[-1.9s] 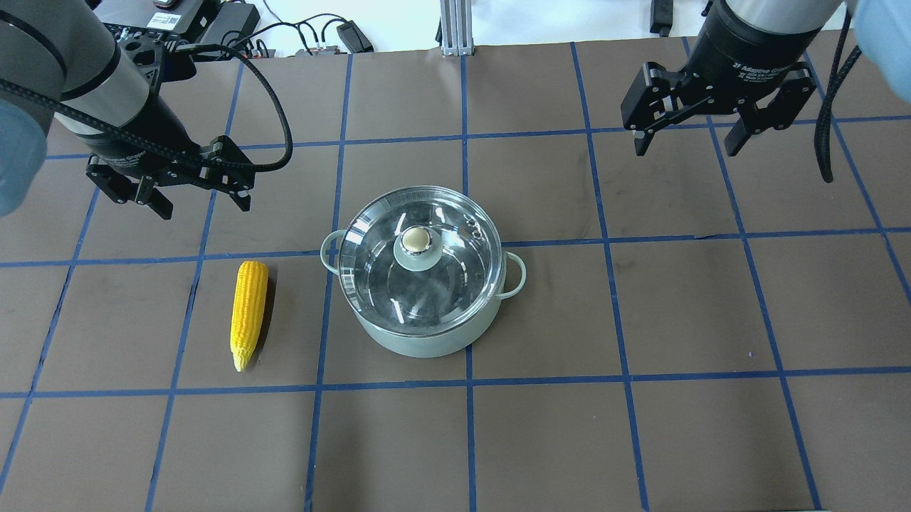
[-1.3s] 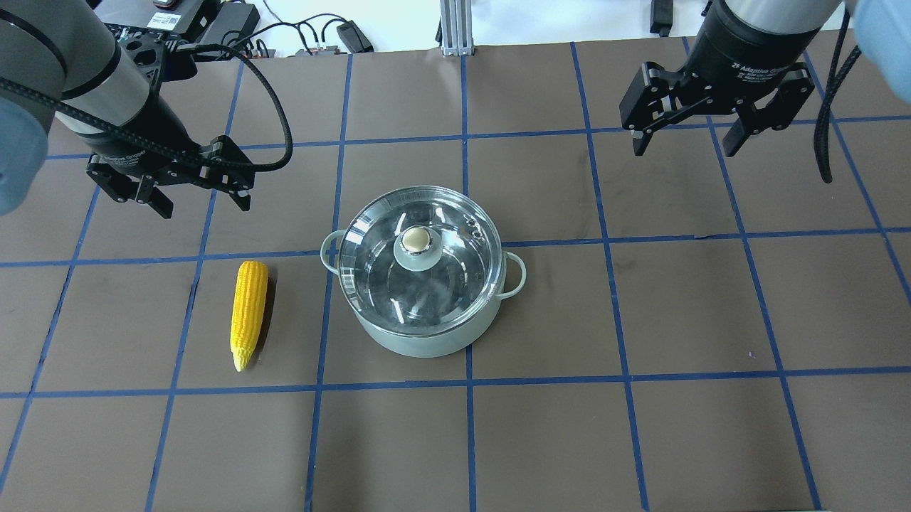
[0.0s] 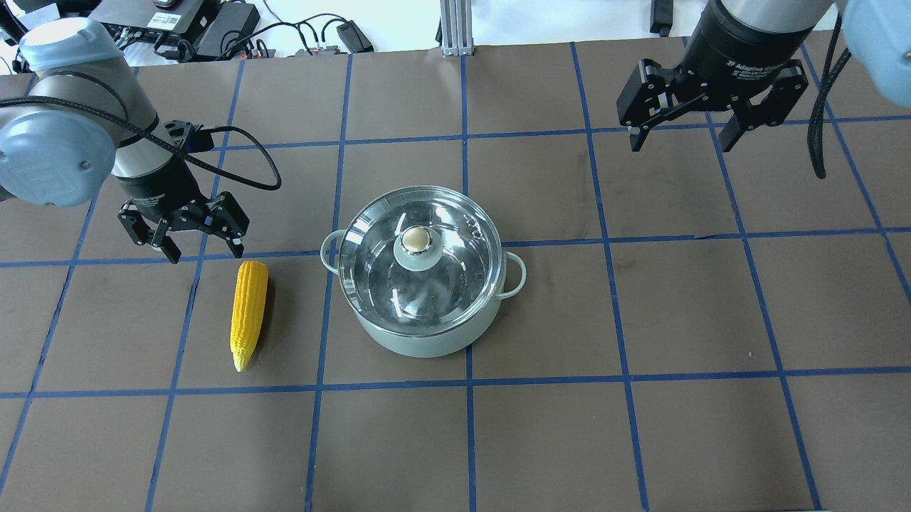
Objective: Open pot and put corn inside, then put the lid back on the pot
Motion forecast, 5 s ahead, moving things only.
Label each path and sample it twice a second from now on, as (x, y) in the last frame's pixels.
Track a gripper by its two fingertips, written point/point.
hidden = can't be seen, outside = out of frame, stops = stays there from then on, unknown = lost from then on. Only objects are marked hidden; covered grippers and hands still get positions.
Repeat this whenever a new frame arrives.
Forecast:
yellow corn cob: (249, 314) (249, 314) (249, 314) (249, 314) (245, 312) (230, 304) (192, 279) (166, 253) (209, 245) (285, 246) (356, 250)
glass pot lid: (420, 259) (420, 259) (420, 259) (420, 259) (420, 259) (422, 259) (424, 256) (447, 241) (557, 207) (638, 196) (662, 201)
robot's left gripper: (196, 259)/(252, 253) (218, 276)/(269, 270) (231, 288)/(280, 282) (239, 299)/(287, 293) (251, 302)/(284, 298) (243, 291)/(265, 288) (201, 261)/(221, 259) (162, 234)/(183, 233) (185, 225)/(207, 223) (293, 224)/(314, 221) (367, 224)/(388, 223)
robot's right gripper: (637, 145)/(719, 146) (621, 143)/(702, 143) (487, 156)/(558, 158) (407, 197)/(470, 201) (393, 220)/(453, 225) (395, 229)/(448, 233) (409, 238)/(441, 241) (410, 218)/(443, 220) (505, 169)/(544, 170) (634, 161)/(678, 161) (647, 168)/(691, 167)

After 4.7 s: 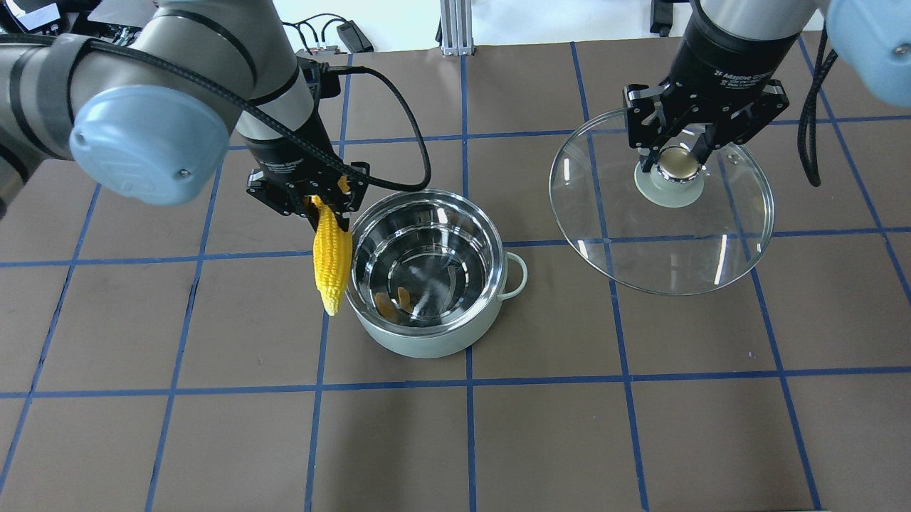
yellow corn cob: (332, 250) (375, 250) (406, 254) (414, 265) stops
glass pot lid: (662, 201) (662, 201) (662, 202) (662, 202) (638, 205) (575, 215) (511, 225) (475, 235) (451, 247) (426, 258) (421, 262)
robot's left gripper: (332, 226)/(353, 224) (386, 220)/(406, 220) (408, 225)/(427, 225) (401, 234)/(435, 234) (356, 225)/(416, 227) (302, 183)/(367, 184) (219, 148)/(289, 149) (202, 144)/(274, 146) (199, 143)/(273, 145) (210, 145)/(282, 144) (219, 148)/(289, 146)
robot's right gripper: (646, 166)/(690, 165) (647, 168)/(691, 167) (646, 169)/(690, 168) (646, 169)/(690, 168) (646, 169)/(690, 168) (641, 168)/(685, 168) (529, 183)/(569, 182) (433, 212)/(468, 213) (409, 230)/(443, 231) (406, 237)/(438, 237) (407, 240)/(439, 240)

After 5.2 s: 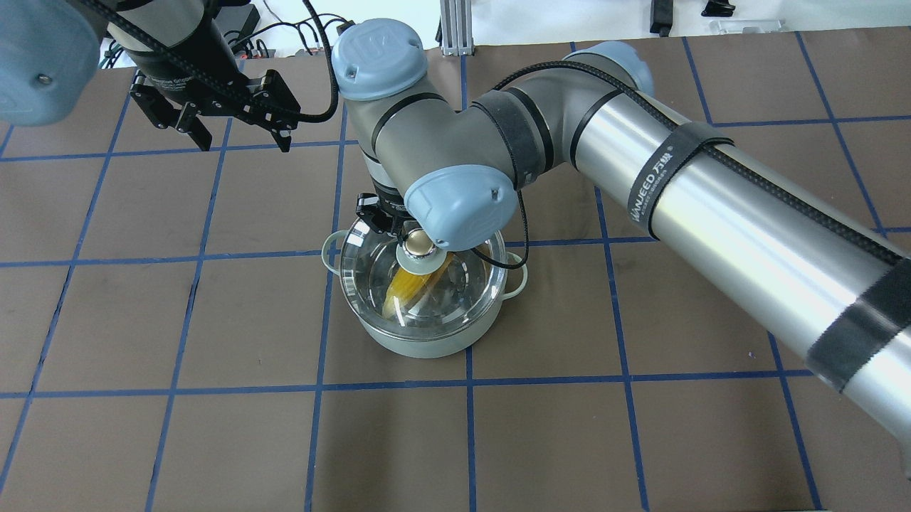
robot's right gripper: (407, 240)/(439, 241) (403, 234)/(435, 235) (403, 234)/(435, 235) (403, 235)/(435, 236) (404, 236)/(435, 237) (405, 238)/(436, 239) (405, 240)/(437, 240) (405, 240)/(437, 241) (404, 240)/(436, 240) (402, 239)/(439, 240) (407, 215)/(455, 216)

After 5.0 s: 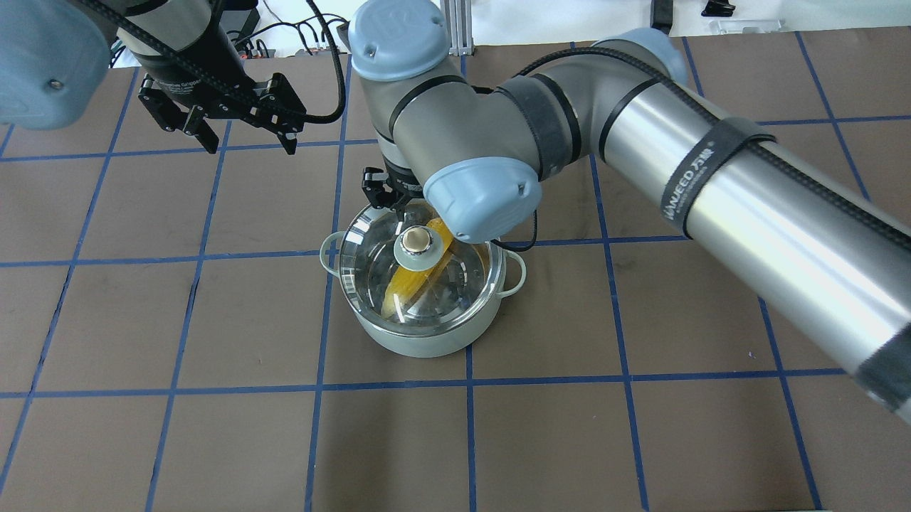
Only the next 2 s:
robot's right gripper: (405, 219)/(452, 220) (484, 169)/(558, 169) (606, 132)/(688, 136) (620, 133)/(702, 137) (619, 133)/(701, 138)

